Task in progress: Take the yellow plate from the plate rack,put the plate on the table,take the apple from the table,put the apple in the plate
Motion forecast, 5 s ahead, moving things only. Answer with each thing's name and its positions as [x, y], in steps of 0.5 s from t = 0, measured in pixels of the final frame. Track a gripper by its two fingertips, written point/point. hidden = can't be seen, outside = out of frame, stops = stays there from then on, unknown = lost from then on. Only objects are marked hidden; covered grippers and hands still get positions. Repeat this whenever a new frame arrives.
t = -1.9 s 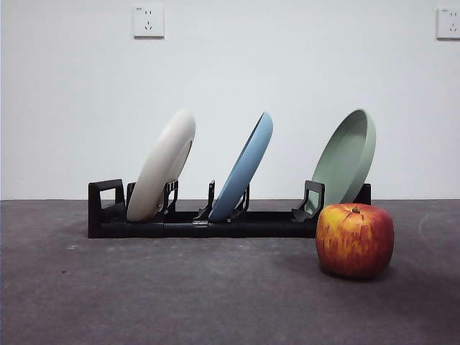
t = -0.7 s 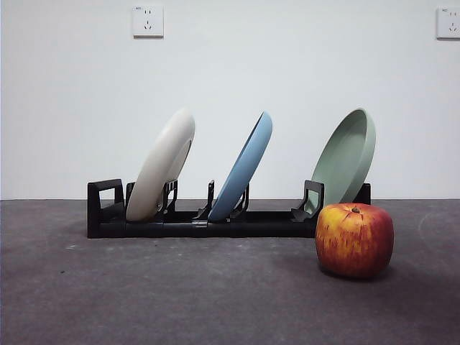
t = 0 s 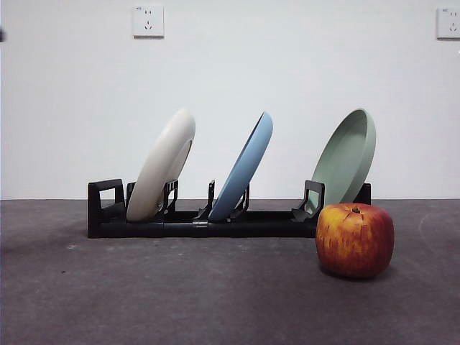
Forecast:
pale cream-yellow plate: [162, 165] [162, 165] [162, 165] [162, 165] [164, 163] [131, 71] [110, 25] [137, 137] [164, 255] [166, 264] [166, 264]
left gripper: [2, 40]/[4, 35] [81, 50]/[84, 46] [137, 76]/[160, 60] [158, 104]/[183, 94] [186, 119]/[195, 115] outside outside [194, 117]/[201, 118] [223, 242]/[243, 249] [226, 224]/[267, 242] outside
right gripper: outside [404, 49]/[407, 54] [384, 41]/[413, 69] [384, 41]/[413, 69] [383, 41]/[413, 69] [384, 41]/[413, 69] [385, 42]/[414, 70] [385, 42]/[414, 70] [382, 40]/[412, 70] [361, 40]/[404, 71] [326, 106]/[390, 124]

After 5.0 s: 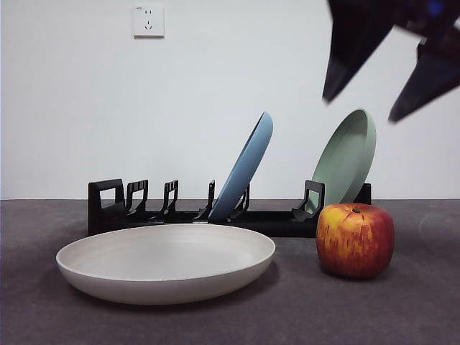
red and yellow apple: [355, 241] [355, 241] [355, 241] [305, 122] [209, 155] [175, 227] [177, 235] stops
right gripper: [326, 101]/[391, 120] [310, 220]/[375, 213] [319, 264]/[380, 247] [269, 141]/[331, 134] [170, 176]/[230, 168] [136, 256]/[196, 239] [139, 264]/[200, 245] [135, 221]/[201, 210] [160, 74]/[224, 93] outside outside

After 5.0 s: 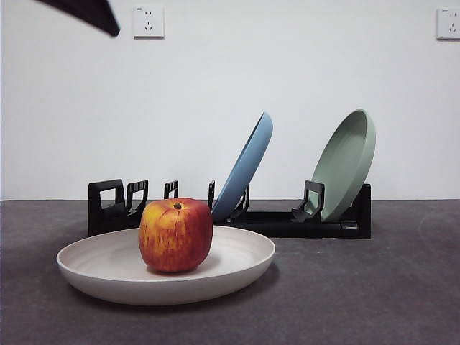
left gripper: [115, 36]/[119, 32] [50, 89]/[54, 83] [22, 99]/[28, 93] [6, 108]/[12, 101] outside outside outside outside outside outside outside
right gripper: outside [410, 91]/[413, 97] [412, 121]/[414, 128] [413, 121]/[415, 129] [413, 121]/[415, 129] [413, 121]/[415, 129] [413, 121]/[415, 129] [418, 117]/[420, 125] outside outside outside

